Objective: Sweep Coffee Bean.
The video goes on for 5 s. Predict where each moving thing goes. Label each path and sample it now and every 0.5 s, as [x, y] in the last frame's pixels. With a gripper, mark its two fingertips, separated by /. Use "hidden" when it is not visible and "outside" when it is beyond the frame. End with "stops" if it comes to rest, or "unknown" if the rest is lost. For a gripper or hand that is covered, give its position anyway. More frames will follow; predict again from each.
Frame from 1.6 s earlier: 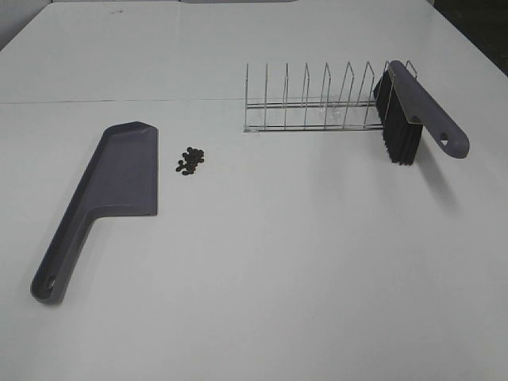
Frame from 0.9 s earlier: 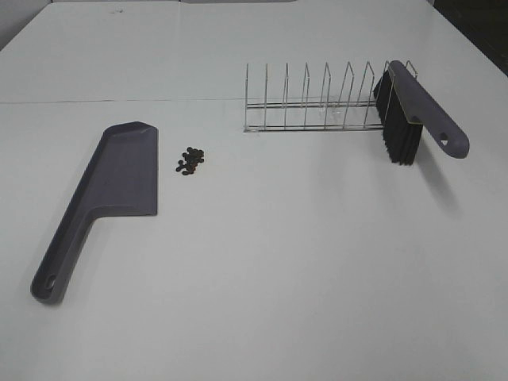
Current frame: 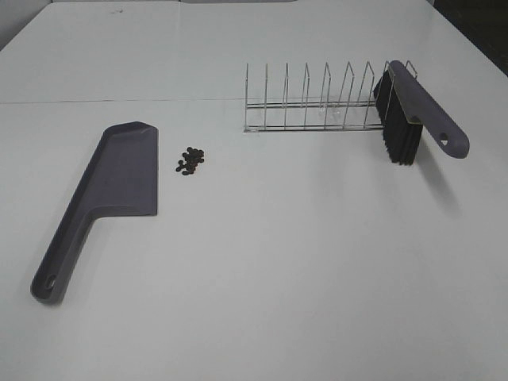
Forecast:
left gripper: outside outside outside outside outside outside outside outside [0, 176]/[22, 171] [17, 205]/[58, 201] [35, 234]/[88, 232]

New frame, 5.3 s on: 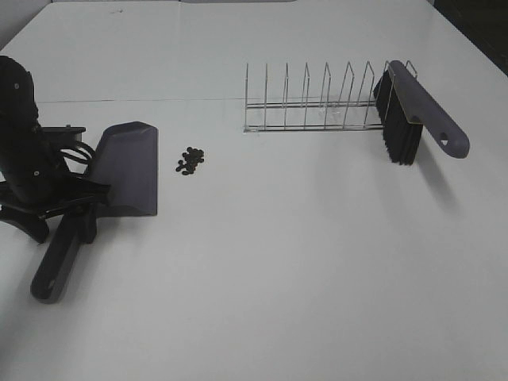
gray dustpan: [102, 198] [98, 191] [90, 167] [85, 152] [84, 154] [84, 155] [83, 155] [83, 155] [83, 155] [95, 173] [107, 191]
gray brush with black bristles: [415, 113] [415, 113] [415, 113] [415, 113] [415, 113] [415, 113] [412, 112] [417, 108] [441, 56] [405, 83] [370, 111]
left gripper: [42, 242]/[89, 242] [50, 233]/[77, 234] [42, 212]/[71, 213] [36, 199]/[66, 200] [35, 200]/[66, 201] [34, 201]/[65, 202] [33, 201]/[64, 202] [33, 201]/[64, 202] [33, 201]/[64, 202] [46, 217]/[76, 219] [60, 234]/[89, 236]
right gripper: outside outside outside outside outside [409, 61]/[453, 59] [391, 90]/[421, 90] [402, 105]/[423, 101] [421, 56]/[444, 49] [383, 84]/[408, 77] [346, 112]/[372, 106]

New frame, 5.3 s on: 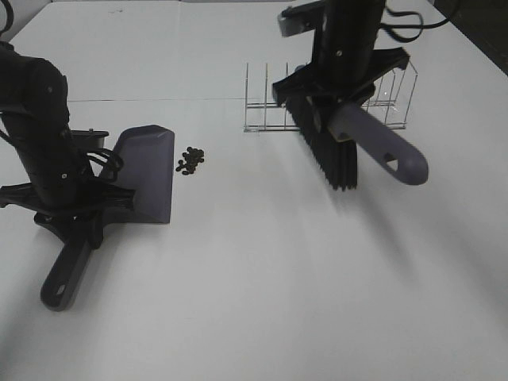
gray brush with black bristles: [346, 129] [280, 166] [231, 152] [218, 107] [334, 39] [418, 60] [337, 101] [255, 143] [195, 155] [229, 79] [306, 74]
dark coffee beans: [190, 160] [189, 161] [160, 169] [140, 174] [140, 175] [139, 175] [137, 175] [135, 175] [129, 176] [126, 179] [126, 179]
right gripper: [321, 131]/[348, 125] [255, 169]/[278, 161] [205, 156]/[230, 149] [191, 111]/[217, 104] [308, 44]/[334, 36] [396, 68]/[422, 59] [314, 108]/[339, 99] [233, 148]/[256, 140] [172, 160]/[195, 152] [207, 85]/[232, 75] [285, 83]/[311, 73]

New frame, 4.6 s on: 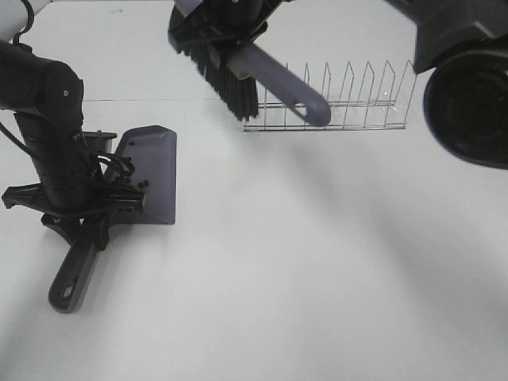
gray dustpan: [120, 205] [120, 205] [120, 205] [120, 205] [120, 205] [120, 205] [120, 205] [136, 204] [150, 203] [156, 200] [161, 198]
gray brush with black bristles: [239, 61] [323, 77] [407, 94] [460, 105] [448, 104] [436, 104] [423, 111] [421, 113] stops
dark coffee beans: [126, 179] [126, 179] [126, 179] [126, 179] [126, 179] [126, 179] [126, 179] [142, 179] [155, 180] [161, 180] [167, 181]
left gripper: [73, 247]/[102, 250] [73, 247]/[102, 250] [73, 247]/[102, 250] [73, 247]/[102, 250] [73, 247]/[102, 250] [73, 247]/[102, 250] [73, 247]/[102, 250] [90, 245]/[118, 249] [92, 232]/[123, 234] [58, 183]/[100, 184] [23, 135]/[77, 134]
right gripper: [217, 68]/[242, 58] [302, 86]/[328, 76] [388, 104]/[414, 95] [440, 115]/[467, 106] [428, 111]/[453, 104] [415, 107]/[439, 101] [402, 112]/[425, 106] [402, 95]/[440, 90] [406, 85]/[457, 80] [423, 92]/[476, 86] [440, 98]/[495, 93]

